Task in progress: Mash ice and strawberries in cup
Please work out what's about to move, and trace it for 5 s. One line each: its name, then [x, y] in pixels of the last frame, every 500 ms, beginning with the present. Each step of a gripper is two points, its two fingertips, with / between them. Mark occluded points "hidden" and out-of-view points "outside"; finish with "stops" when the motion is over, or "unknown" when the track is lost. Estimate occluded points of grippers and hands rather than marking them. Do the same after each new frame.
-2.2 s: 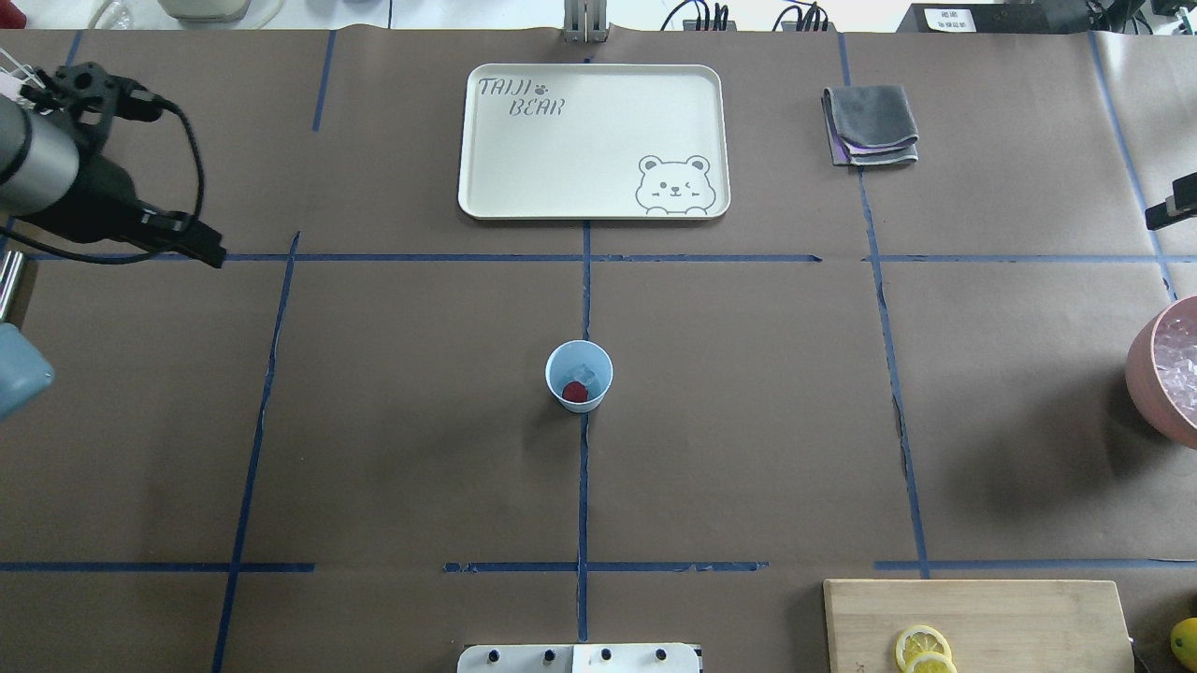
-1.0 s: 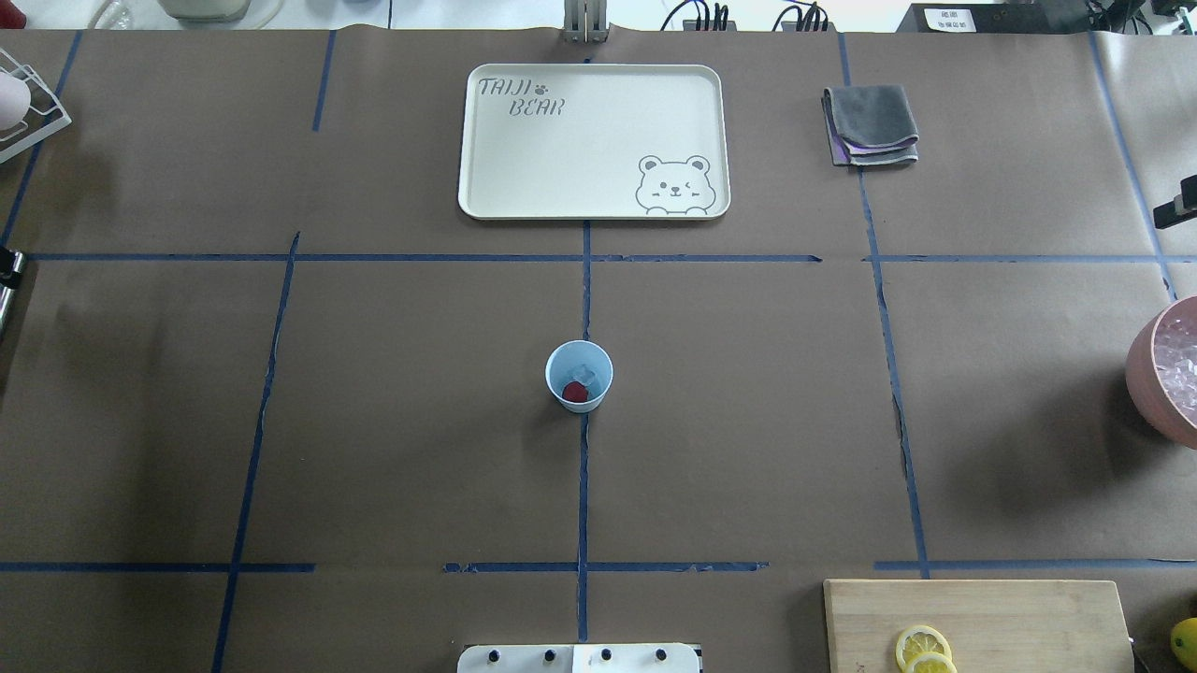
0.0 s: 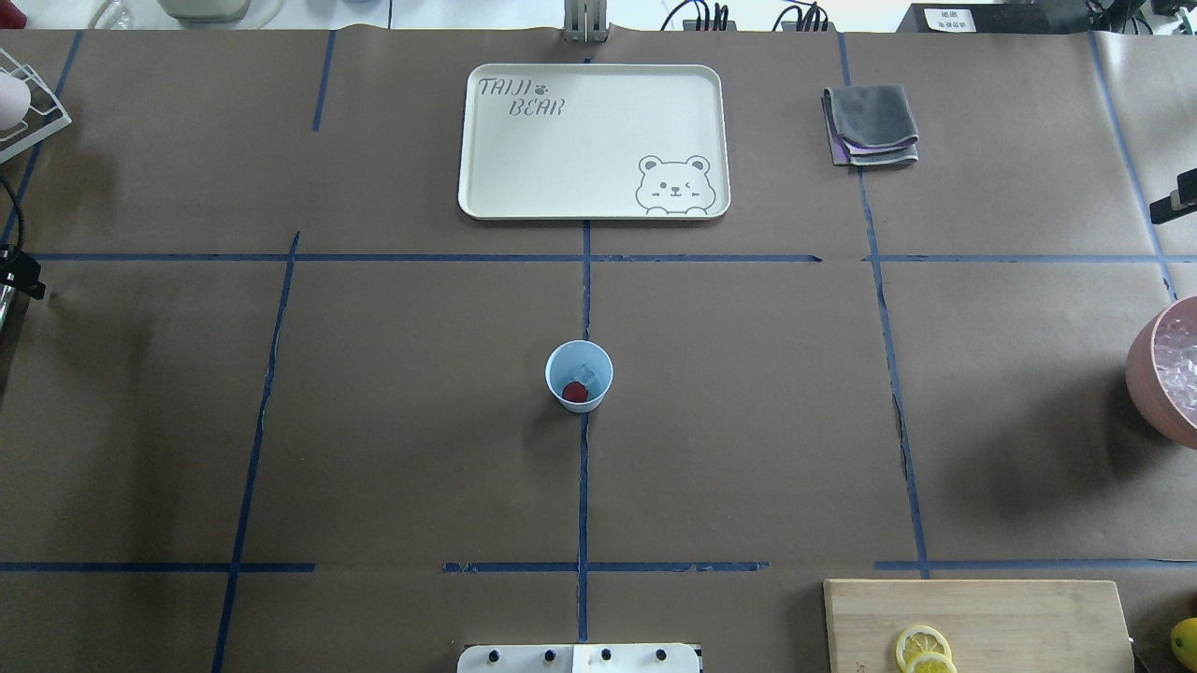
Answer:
steel muddler with black tip: [2, 322] [6, 322] [30, 323] [106, 282] [267, 231] [384, 246] [501, 261] [615, 276] [615, 311] [611, 320] [604, 329]
robot's left gripper: outside/[42, 292] outside/[37, 300] [40, 293]/[59, 292] [110, 238]/[128, 236] [323, 197]/[339, 199] [569, 254]/[588, 266] [637, 245]/[658, 262] [626, 235]/[648, 252] [627, 271]/[648, 288] [622, 280]/[642, 297] [613, 290]/[632, 307]
robot's right gripper: [1155, 217]/outside [1155, 215]/outside [1154, 214]/outside [1153, 214]/outside [1157, 208]/outside [1160, 206]/outside [1163, 201]/outside [1165, 197]/outside stops

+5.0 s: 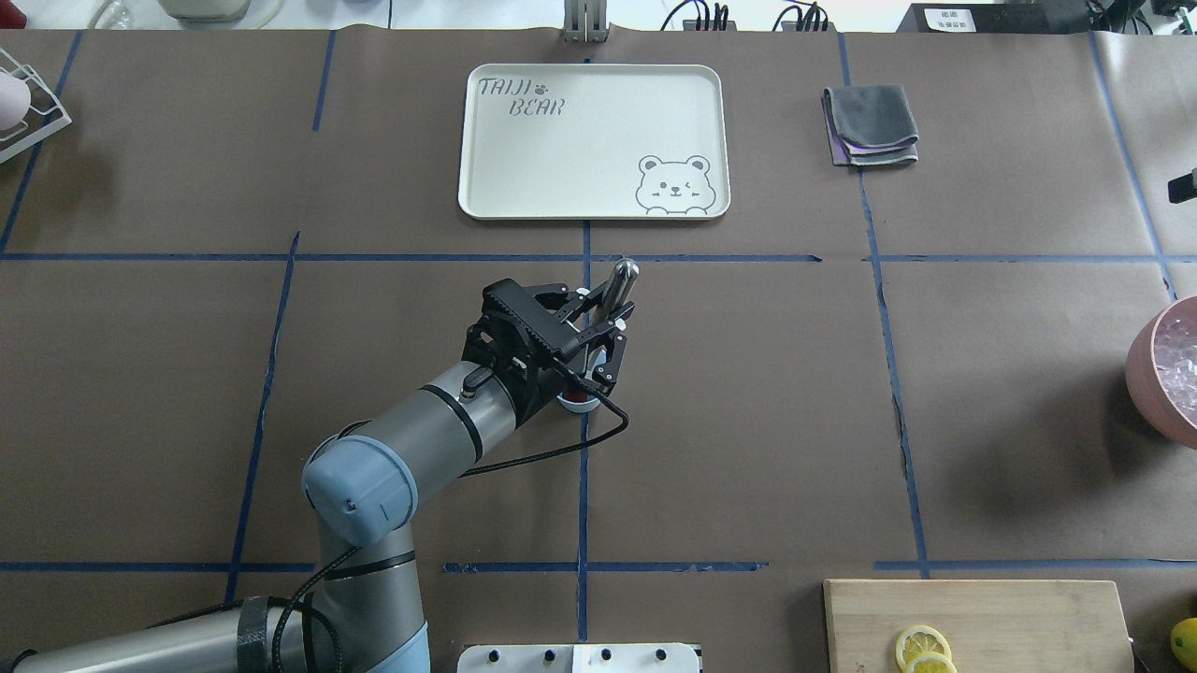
steel muddler with black tip: [604, 329] [606, 329] [615, 311] [603, 247] [477, 229] [305, 222] [129, 245] [48, 285] [18, 312] [10, 322] [5, 330]
robot's left gripper: [613, 291]/[632, 307] [610, 293]/[629, 309] [631, 267]/[651, 285] [614, 212]/[636, 230] [522, 183]/[545, 199] [327, 170]/[350, 184] [138, 202]/[164, 210] [35, 257]/[60, 260] [21, 279]/[43, 280] [12, 301]/[34, 301] [1, 314]/[23, 315]
robot's right gripper: [1173, 195]/outside [1174, 194]/outside [1181, 190]/outside [1183, 191]/outside [1187, 196]/outside outside outside outside stops

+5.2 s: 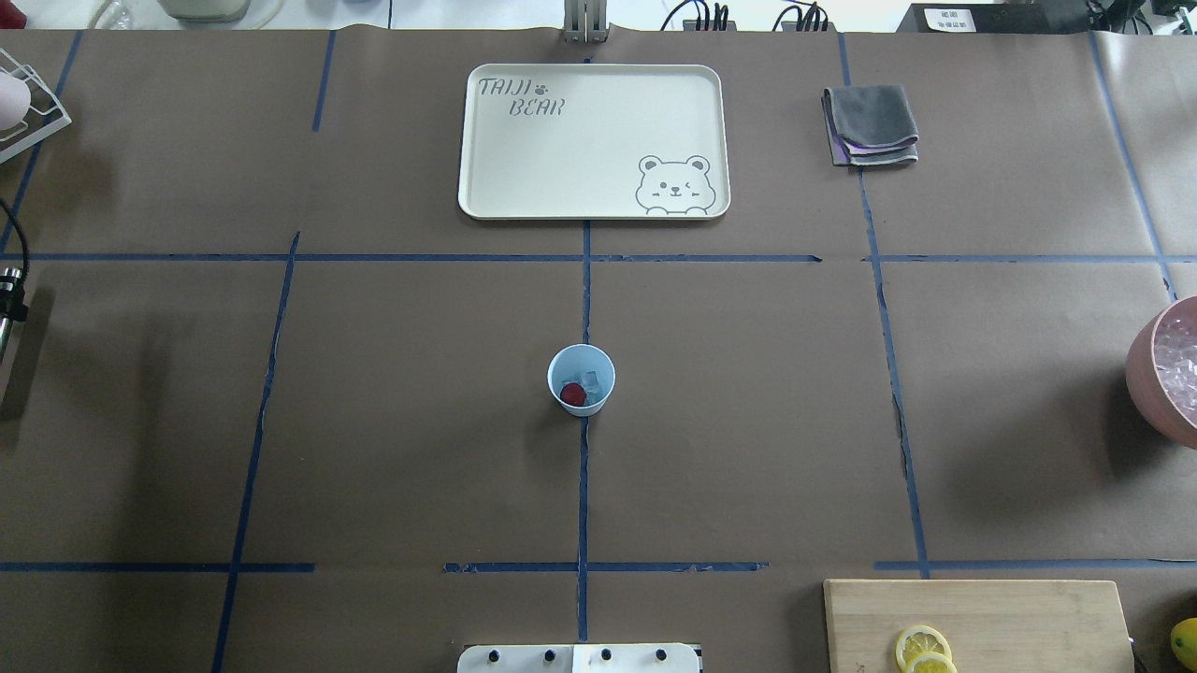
robot's left gripper: outside/[21, 317] outside/[20, 319] outside/[18, 322] outside/[26, 322] outside/[46, 307] outside outside outside outside outside outside

